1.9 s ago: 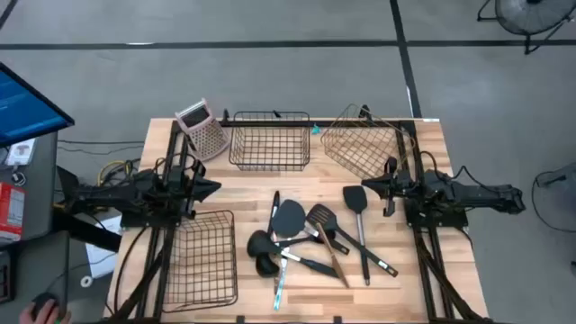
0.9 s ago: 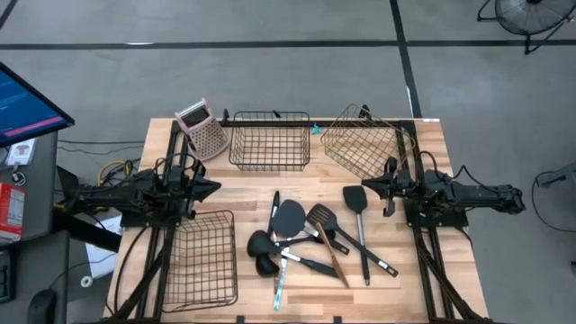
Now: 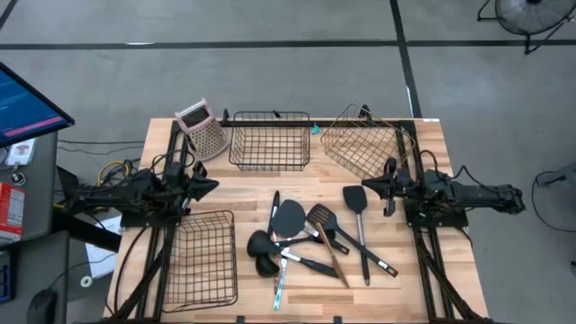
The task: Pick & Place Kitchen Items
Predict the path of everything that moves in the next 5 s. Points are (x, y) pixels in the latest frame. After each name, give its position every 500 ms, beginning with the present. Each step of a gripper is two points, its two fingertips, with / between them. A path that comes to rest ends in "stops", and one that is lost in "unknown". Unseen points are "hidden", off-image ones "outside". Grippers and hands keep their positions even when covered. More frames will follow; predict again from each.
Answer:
black solid spatula with steel neck: (359, 226) (359, 226) (359, 226) (359, 226) (359, 226) (359, 226) (356, 224) (354, 197) (368, 172) (378, 152) (374, 155)
robot's left gripper: (218, 183)/(218, 184) (205, 171)/(205, 172) (203, 154)/(203, 154) (222, 173)/(222, 173) (212, 169)/(212, 169) stops
robot's right gripper: (362, 181)/(362, 181) (372, 172)/(372, 171) (380, 159)/(380, 158) (387, 204)/(388, 203) (366, 218)/(376, 214) (355, 223)/(364, 219) (352, 222)/(355, 221) (351, 195)/(354, 194) (374, 161)/(377, 159) (374, 151)/(377, 149) (371, 153)/(374, 151)

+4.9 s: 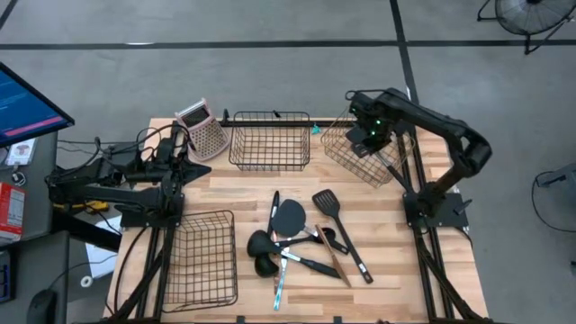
robot's right gripper: (372, 153)/(374, 151) (367, 153)/(370, 151) (363, 151)/(370, 146) (359, 132)/(368, 126) (361, 191)/(369, 184) (357, 240)/(369, 230) (330, 252)/(340, 241) (326, 262)/(335, 250) (324, 265)/(333, 255) (328, 260)/(333, 254) (330, 255)/(331, 254)

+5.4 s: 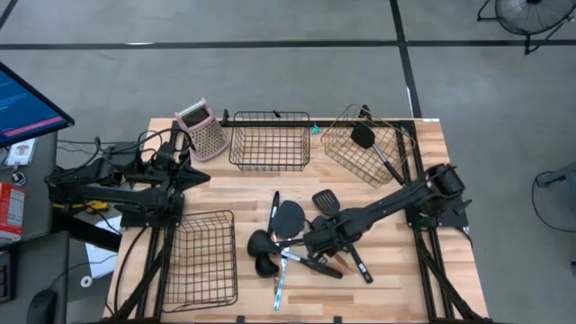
wooden spatula: (329, 247) (321, 223) (312, 199) (289, 154) (274, 131) (273, 138) (273, 142) (273, 148) stops
robot's right gripper: (326, 249)/(327, 248) (322, 232)/(323, 231) (306, 201)/(307, 200) (277, 143)/(277, 142) (268, 131)/(268, 130) (268, 139)/(269, 138) (269, 141)/(270, 139) (269, 142)/(271, 139) (266, 138)/(272, 128) (286, 126)/(292, 115) (319, 177)/(328, 164)

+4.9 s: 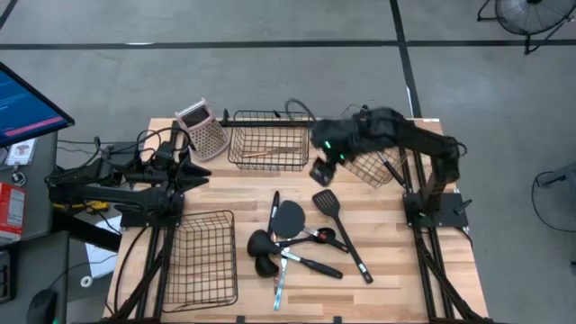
black slotted turner: (340, 229) (340, 229) (340, 229) (340, 229) (339, 228) (338, 227) (336, 231) (331, 227) (327, 220) (326, 202) (324, 187)
robot's right gripper: (315, 166)/(324, 153) (336, 223)/(347, 212) (343, 242)/(354, 232) (339, 227)/(350, 219) (329, 223)/(338, 216) (331, 221)/(334, 219) (327, 224)/(330, 222) (322, 222)/(324, 219) (318, 215)/(321, 212) (322, 194)/(325, 192) (316, 185)/(318, 183)

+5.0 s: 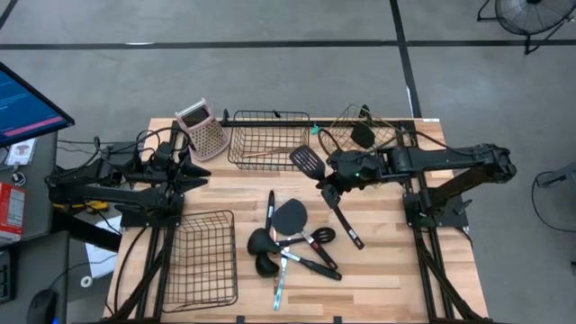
black slotted turner: (324, 187) (309, 179) (299, 162) (297, 157) (291, 162) (285, 167) (281, 171) stops
robot's left gripper: (212, 174)/(209, 180) (215, 172)/(213, 178) (246, 172)/(245, 180) (267, 172)/(263, 184) (276, 176)/(270, 188) (279, 178)/(273, 190) (278, 178)/(271, 190) (280, 179)/(272, 190) (290, 187)/(280, 199) (288, 193)/(286, 195) (287, 193)/(286, 195)
robot's right gripper: (316, 185)/(318, 183) (302, 178)/(303, 175) (292, 162)/(292, 159) (291, 158)/(291, 154) (286, 159)/(285, 156) (274, 168)/(274, 165) (275, 168)/(274, 165) (275, 170)/(274, 167) (275, 167)/(274, 164) (275, 169)/(274, 166) (276, 173)/(274, 167)

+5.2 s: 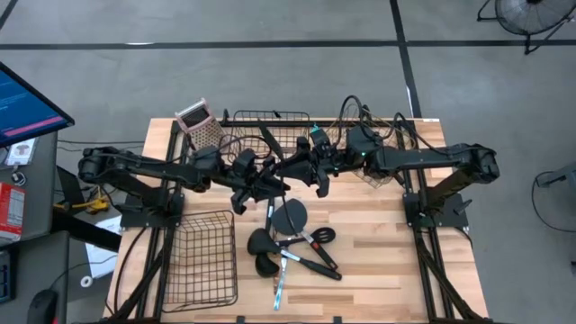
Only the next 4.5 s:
black slotted turner: (280, 170) (279, 164) (279, 154) (266, 145) (242, 168) (220, 228) (179, 259) (153, 257) (143, 261) (156, 265)
robot's left gripper: (287, 191)/(286, 193) (287, 187)/(287, 187) (286, 174)/(286, 174) (262, 160)/(262, 160) (242, 183)/(242, 183) (220, 235)/(220, 235) (174, 265)/(174, 265) (148, 261)/(148, 261) (132, 269)/(132, 269) (156, 270)/(156, 270)
robot's right gripper: (276, 172)/(274, 166) (278, 166)/(275, 158) (299, 167)/(295, 159) (334, 164)/(333, 158) (340, 170)/(341, 164) (342, 182)/(342, 176) (342, 183)/(342, 177) (341, 179)/(342, 173) (341, 179)/(342, 173) (336, 182)/(337, 176)

